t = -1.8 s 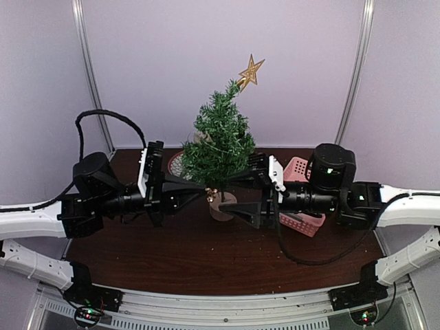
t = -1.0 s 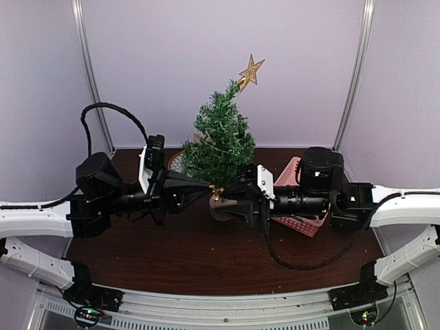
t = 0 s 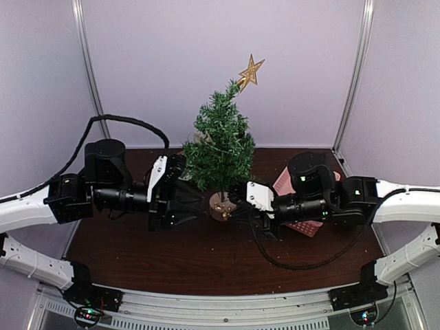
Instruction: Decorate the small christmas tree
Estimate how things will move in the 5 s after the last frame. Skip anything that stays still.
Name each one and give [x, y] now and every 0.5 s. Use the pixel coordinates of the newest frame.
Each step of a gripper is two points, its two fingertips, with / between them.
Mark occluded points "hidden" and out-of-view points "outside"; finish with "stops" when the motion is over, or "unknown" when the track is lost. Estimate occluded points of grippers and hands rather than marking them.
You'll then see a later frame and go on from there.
gold berry sprig ornament: [222, 212] [222, 215] [222, 215] [220, 211] [219, 207] hidden hidden hidden hidden hidden [227, 195]
robot's left gripper: [204, 200]/[205, 215] [214, 208]/[213, 220] [217, 213]/[216, 218] [219, 215]/[219, 215] [211, 202]/[211, 202] [221, 185]/[221, 185] [227, 169]/[227, 169] [221, 168]/[221, 168] [222, 175]/[222, 175] [220, 173]/[223, 178] [214, 166]/[221, 177]
robot's right gripper: [229, 219]/[229, 219] [230, 224]/[230, 223] [230, 224]/[230, 224] [230, 226]/[230, 223] [244, 224]/[252, 191] [265, 197]/[279, 169] [268, 197]/[283, 168] stops

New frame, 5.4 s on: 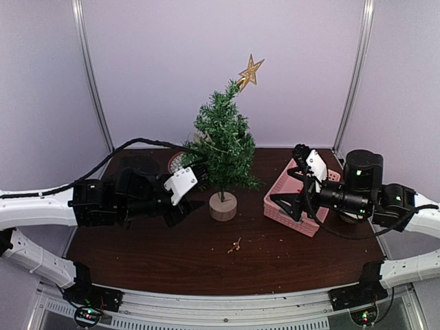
gold berry sprig ornament: [235, 245] [235, 245] [235, 246] [233, 243] [224, 223] [212, 204] [218, 186] [221, 184] [220, 182] [219, 177] [220, 177]
robot's left gripper: [196, 189]/[204, 204] [211, 238]/[215, 251] [227, 249]/[231, 261] [227, 249]/[229, 253] [226, 241]/[226, 241] [203, 213]/[204, 213] [218, 186]/[218, 186] [217, 194]/[218, 194] [217, 190]/[217, 190] [217, 185]/[217, 185] [216, 186]/[216, 186]
robot's right gripper: [271, 197]/[288, 172] [264, 217]/[275, 195] [267, 213]/[279, 191] [269, 214]/[280, 192] [270, 213]/[280, 192] [271, 209]/[282, 188] stops

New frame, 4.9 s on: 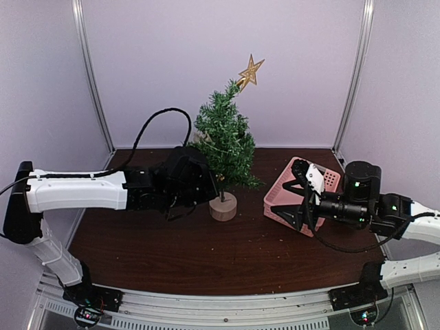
gold berry sprig ornament: [220, 177] [221, 177] [220, 178] [214, 190] [212, 215] [219, 229] [217, 227] [217, 221] [218, 210] [219, 206] [221, 207]
robot's left gripper: [217, 186]/[217, 186] [218, 185]/[218, 185] [223, 182]/[223, 182] [209, 191]/[209, 191] [201, 226]/[201, 226] [208, 239]/[208, 239] [212, 242]/[212, 242] [196, 216]/[202, 230] [214, 201]/[218, 221] [218, 192]/[220, 200] [219, 193]/[219, 194]
robot's right gripper: [272, 208]/[284, 186] [272, 208]/[284, 186] [272, 208]/[284, 186] [271, 210]/[281, 188] [256, 233]/[260, 202] [238, 251]/[236, 229] [235, 240]/[234, 229] [233, 225]/[233, 225] [225, 215]/[225, 215] stops

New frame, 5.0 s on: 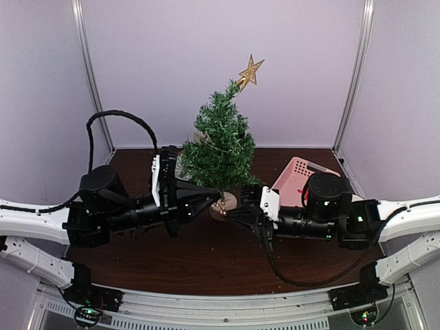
gold berry sprig ornament: [221, 207] [198, 158] [185, 156] [191, 162] hidden hidden hidden [198, 173] stops
robot's left gripper: [219, 193]/[219, 193] [194, 144]/[194, 144] [184, 144]/[184, 144] [195, 154]/[195, 154] [192, 152]/[192, 152] [201, 161]/[201, 161] [203, 166]/[205, 167] [192, 157]/[204, 161] [175, 163]/[187, 168] [164, 168]/[176, 174] [156, 172]/[169, 177]
robot's right gripper: [225, 216]/[226, 214] [234, 225]/[247, 189] [247, 217]/[264, 182] [247, 218]/[264, 183] [248, 219]/[264, 184] [248, 219]/[265, 184] [250, 218]/[266, 183] [250, 218]/[266, 183] [269, 193]/[288, 172] [299, 181]/[311, 177] [303, 189]/[312, 187]

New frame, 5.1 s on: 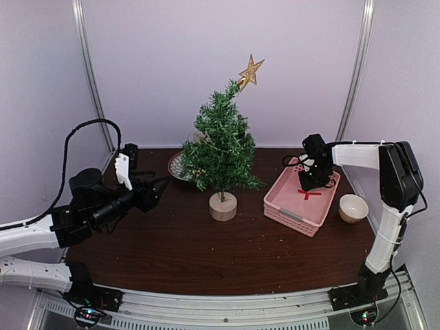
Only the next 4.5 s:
red ribbon bow: [308, 193] [308, 193] [303, 179] [277, 145] [253, 142] [245, 144] stops
robot's left gripper: [155, 172]/[168, 178] [154, 173]/[168, 179] [152, 173]/[166, 178] [151, 173]/[164, 178] [151, 173]/[165, 178] [151, 173]/[165, 178] [151, 172]/[164, 178] [142, 169]/[166, 175] [124, 167]/[148, 164] [129, 207]/[152, 204]
robot's right gripper: [304, 188]/[312, 186] [305, 193]/[310, 192] [304, 192]/[304, 192] [278, 145]/[278, 145] [254, 143]/[254, 143] [244, 148]/[245, 148] [244, 146]/[251, 148] [258, 141]/[273, 143] [287, 163]/[304, 162] [287, 204]/[304, 201]

